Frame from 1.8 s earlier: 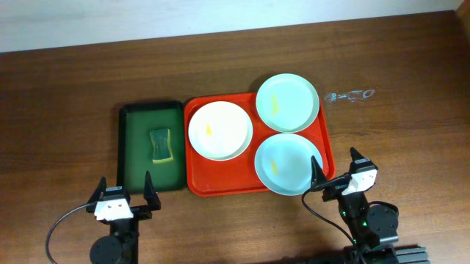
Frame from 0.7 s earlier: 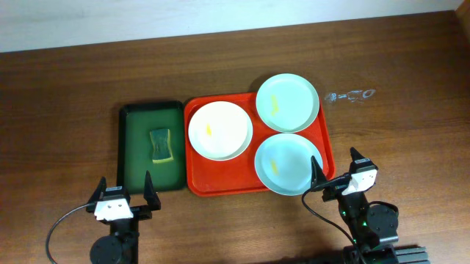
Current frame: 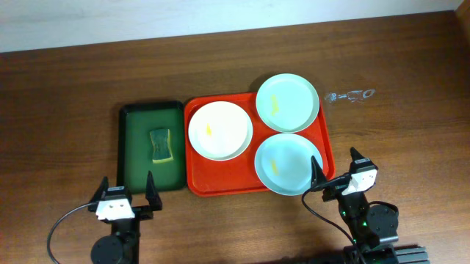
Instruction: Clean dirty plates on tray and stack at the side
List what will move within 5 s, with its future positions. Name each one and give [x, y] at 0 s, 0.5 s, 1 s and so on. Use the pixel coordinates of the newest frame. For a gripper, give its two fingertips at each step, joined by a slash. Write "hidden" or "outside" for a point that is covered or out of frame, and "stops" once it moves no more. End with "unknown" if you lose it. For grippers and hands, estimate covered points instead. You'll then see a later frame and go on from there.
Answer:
white plate: [220, 131] [220, 131] [220, 131] [220, 131] [220, 131] [220, 131] [220, 131] [221, 133] [222, 135] [222, 140] [220, 147]
green and yellow sponge: [162, 145] [162, 145] [162, 145] [162, 145] [162, 145] [162, 145] [162, 145] [161, 144] [158, 140] [153, 134] [155, 133]
robot's left gripper: [108, 178]/[148, 173] [109, 177]/[149, 173] [119, 178]/[158, 177] [92, 140]/[137, 131] [140, 133]/[150, 131] [146, 132]/[165, 128] [148, 134]/[166, 130] [152, 139]/[167, 135] [161, 149]/[166, 147] [151, 127]/[151, 127] [153, 129]/[153, 129]
robot's right gripper: [314, 158]/[351, 150] [314, 158]/[351, 150] [312, 161]/[347, 153] [314, 130]/[352, 126] [267, 131]/[285, 131] [249, 126]/[259, 126] [247, 127]/[253, 127] [253, 140]/[253, 140] [253, 141]/[253, 141] [252, 143]/[252, 143] [246, 149]/[254, 150]

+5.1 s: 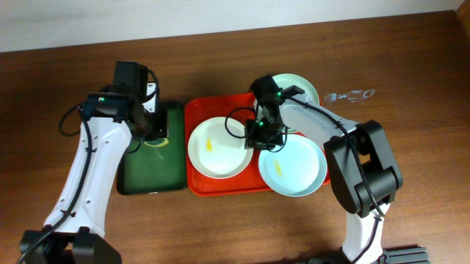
green and yellow sponge: [156, 134] [170, 139] [192, 138] [204, 142] [206, 139] [205, 135] [207, 139] [210, 138] [223, 145] [223, 148] [209, 143]
robot's left gripper: [156, 130]/[156, 130] [172, 135]/[172, 135] [190, 130]/[190, 130] [208, 143]/[208, 143] [215, 145]/[215, 145] [206, 131]/[206, 131] [218, 144]/[218, 144] [207, 135]/[207, 135] [231, 146]/[231, 146] [203, 146]/[203, 146] [217, 136]/[217, 136]

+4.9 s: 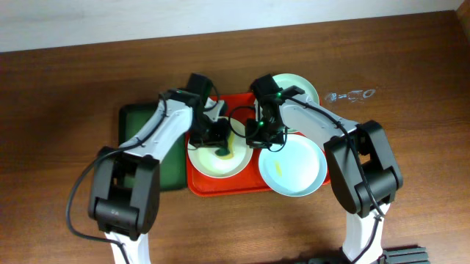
white plate: [220, 147] [220, 147] [220, 147] [220, 147] [220, 147] [222, 148] [224, 142] [203, 128] [157, 111] [143, 85] [148, 84]
green and yellow sponge: [223, 145] [151, 136] [156, 153] [156, 156] stops
robot's left gripper: [227, 145]/[227, 145] [152, 132]/[152, 132] [156, 153]/[156, 153] [147, 161]/[165, 159] [53, 143]/[85, 117] stops
robot's right gripper: [251, 147]/[251, 147] [251, 147]/[251, 147] [251, 147]/[251, 147] [251, 147]/[251, 147] [248, 146]/[256, 147] [251, 145]/[252, 145] [257, 140]/[257, 140] [251, 126]/[251, 126] [184, 106]/[184, 106] [158, 71]/[158, 71] [159, 70]/[159, 70]

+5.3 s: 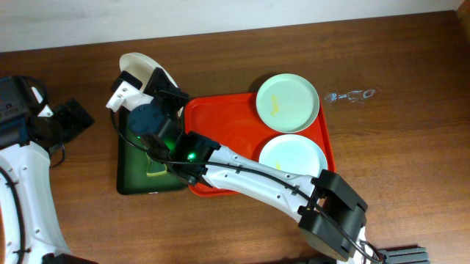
white plate: [150, 84] [158, 101] [167, 119] [171, 128] [171, 128] [183, 126] [273, 117] [364, 107] [380, 108] [370, 113] [360, 117]
robot's right gripper: [159, 70]/[159, 70] [167, 82]/[167, 82] [217, 76]/[226, 76] [193, 121]/[211, 118] [197, 125]/[203, 123] [201, 123]/[202, 122] [215, 104]/[215, 104] [381, 105]/[381, 105] [395, 136]/[395, 136] [377, 134]/[391, 141] [327, 162]/[338, 164]

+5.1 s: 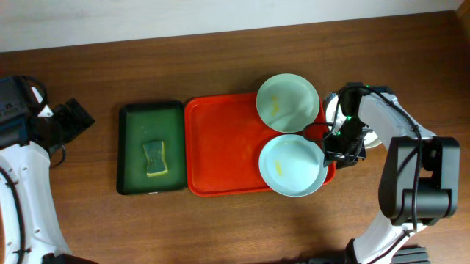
light blue plate: [293, 165] [270, 158] [239, 152] [233, 151] stops
robot's right gripper: [325, 166]/[335, 168] [307, 164]/[308, 164] [261, 158]/[265, 160] [254, 137]/[276, 138] [257, 144]/[262, 143] [262, 150]/[269, 150] stops

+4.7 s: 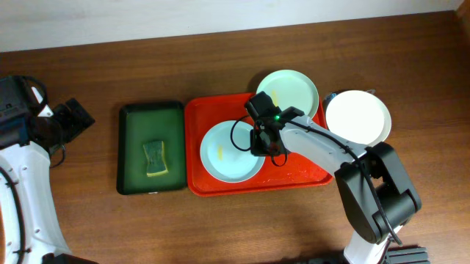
green and yellow sponge: [156, 158] [156, 158] [156, 158] [156, 158] [156, 158] [156, 158] [151, 138] [148, 136] [149, 138] [150, 139] [155, 138]
robot's left gripper: [54, 143]/[85, 117] [54, 143]/[85, 117] [78, 138]/[106, 114] [154, 133]/[181, 128] [145, 152]/[170, 148] [148, 159]/[163, 156] [151, 140]/[151, 140] [146, 130]/[146, 130] [150, 133]/[150, 133] [150, 133]/[150, 133] [156, 132]/[156, 132]

